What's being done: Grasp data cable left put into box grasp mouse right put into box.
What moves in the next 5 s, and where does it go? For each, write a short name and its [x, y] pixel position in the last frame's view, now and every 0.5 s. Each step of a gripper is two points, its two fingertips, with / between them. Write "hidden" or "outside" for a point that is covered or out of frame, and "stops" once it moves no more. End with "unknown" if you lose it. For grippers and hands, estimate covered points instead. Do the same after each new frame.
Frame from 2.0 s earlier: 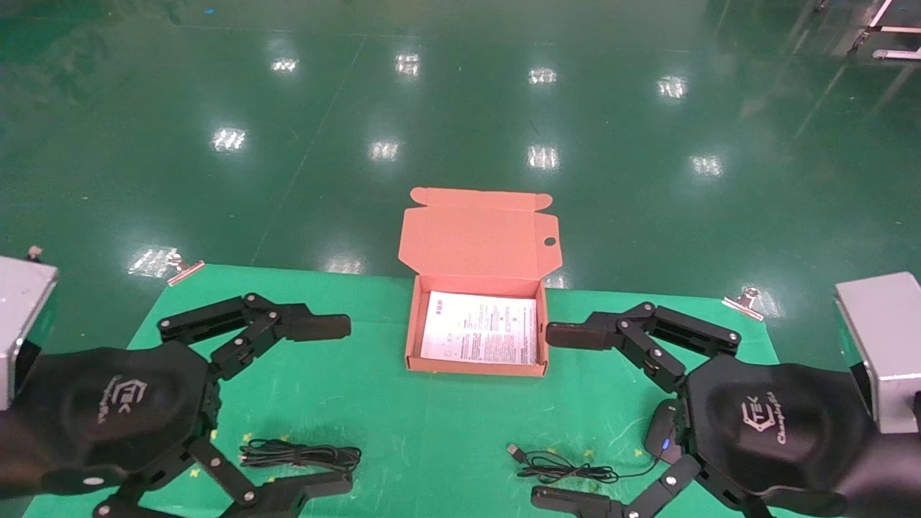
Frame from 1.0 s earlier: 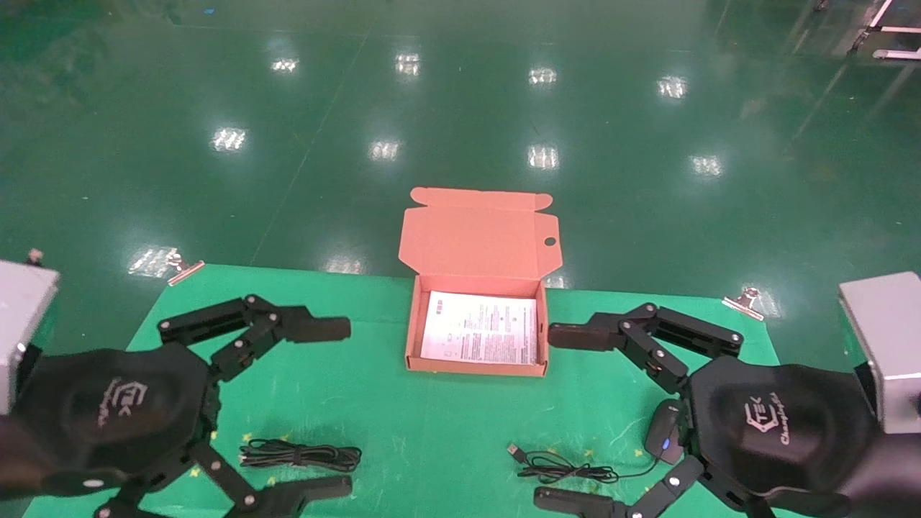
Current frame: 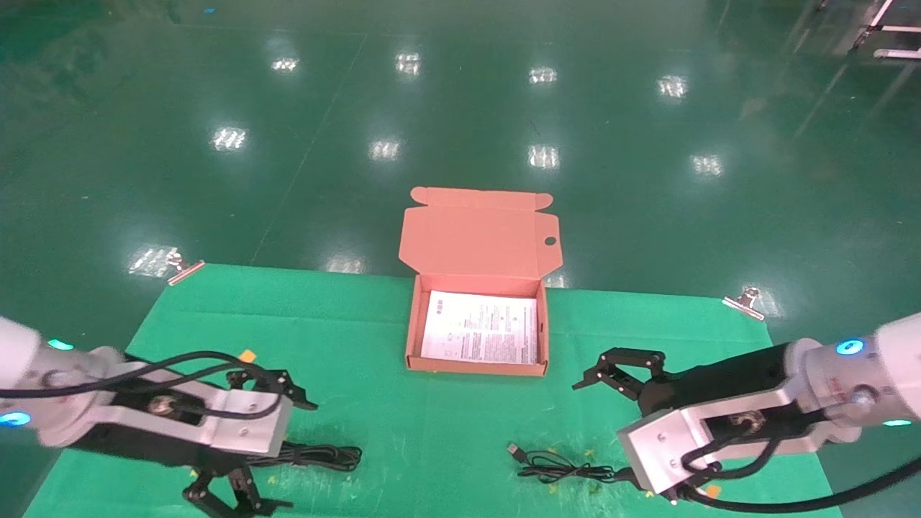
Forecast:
black coiled data cable: [301, 455] [301, 455] [301, 455] [301, 455] [301, 455] [301, 455] [301, 455] [302, 450] [263, 393] [293, 279] [307, 217]
black wired mouse: [648, 440] [648, 440] [648, 440] [648, 440] [648, 440] [648, 440] [648, 440] [648, 440] [673, 377] [596, 274] [541, 218]
robot's left gripper: [282, 507]/[305, 430] [273, 504]/[293, 437] [286, 507]/[296, 445] [295, 495]/[297, 438] [288, 491]/[290, 436] [290, 486]/[292, 440] [293, 477]/[294, 451] [292, 465]/[293, 454] [265, 415]/[266, 406] [274, 313]/[275, 304] [296, 221]/[295, 213]
robot's right gripper: [614, 477]/[582, 406] [632, 486]/[598, 425] [620, 509]/[596, 446] [603, 504]/[585, 444] [596, 499]/[580, 442] [594, 494]/[580, 446] [588, 484]/[580, 456] [587, 470]/[585, 462] [628, 381]/[628, 377] [608, 241]/[609, 237] [536, 156]/[537, 152]

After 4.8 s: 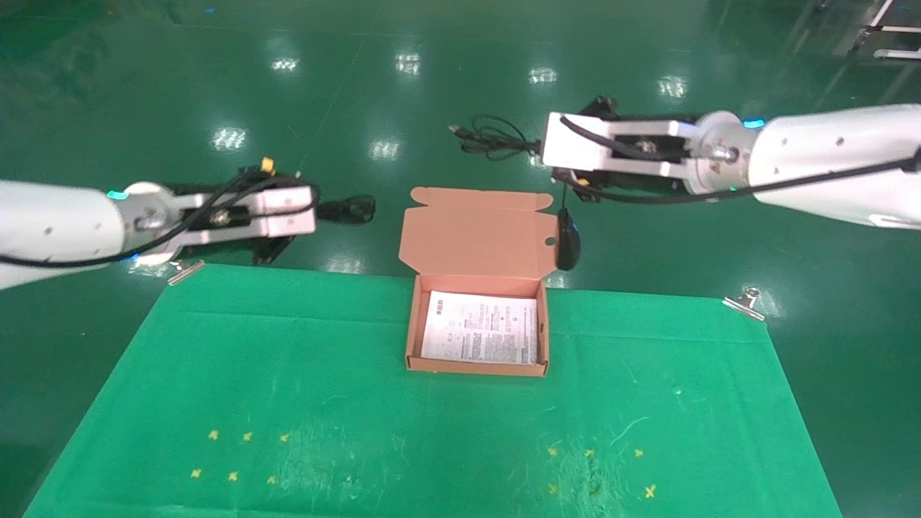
black coiled data cable: [311, 210] [301, 227] [291, 244] [282, 257] [276, 263] [269, 270] [273, 274] [327, 275] [422, 287] [474, 304] [479, 305]
black wired mouse: [550, 213] [528, 226] [507, 238] [489, 258] [476, 287] [464, 316] [460, 336] [467, 338] stops
robot's left gripper: [292, 252]/[291, 244] [296, 201]/[295, 192] [290, 244]/[289, 236] [263, 279]/[262, 271] [253, 289]/[252, 281] [253, 290]/[252, 281] [255, 290]/[254, 282] [307, 290]/[307, 282] [419, 292]/[419, 285] [464, 309]/[465, 302] [464, 308]/[465, 300]
robot's right gripper: [560, 183]/[561, 179] [522, 141]/[523, 137] [507, 179]/[507, 175] [466, 219]/[466, 215] [434, 251]/[434, 247] [454, 291]/[454, 288] [480, 312]/[481, 308] [506, 303]/[509, 292] [597, 280]/[608, 248] [659, 282]/[679, 230] [667, 288]/[689, 232]

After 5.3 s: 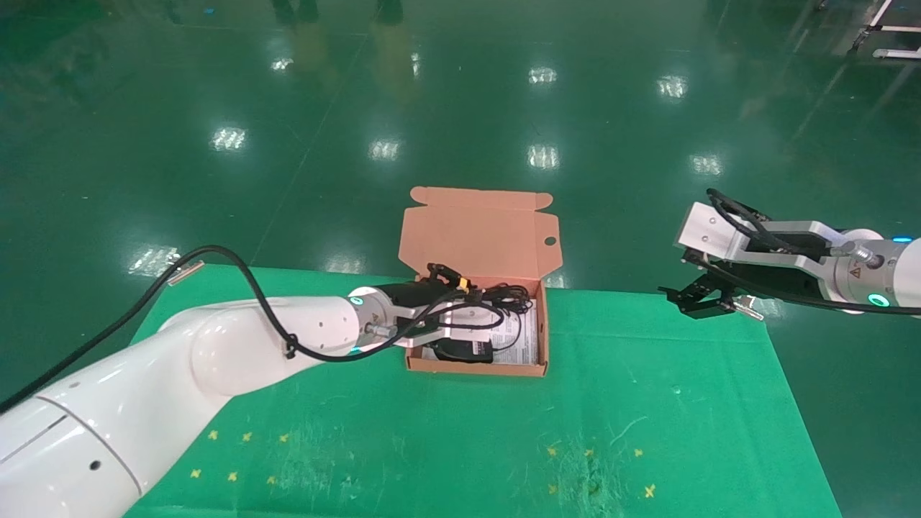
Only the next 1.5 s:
robot's left gripper: [464, 309]/[465, 299] [450, 288]/[452, 263] [421, 243]/[413, 197] [423, 289]/[405, 235]
robot's right gripper: [666, 287]/[688, 231] [670, 262]/[695, 204] [680, 238]/[705, 175] [633, 299]/[657, 239]

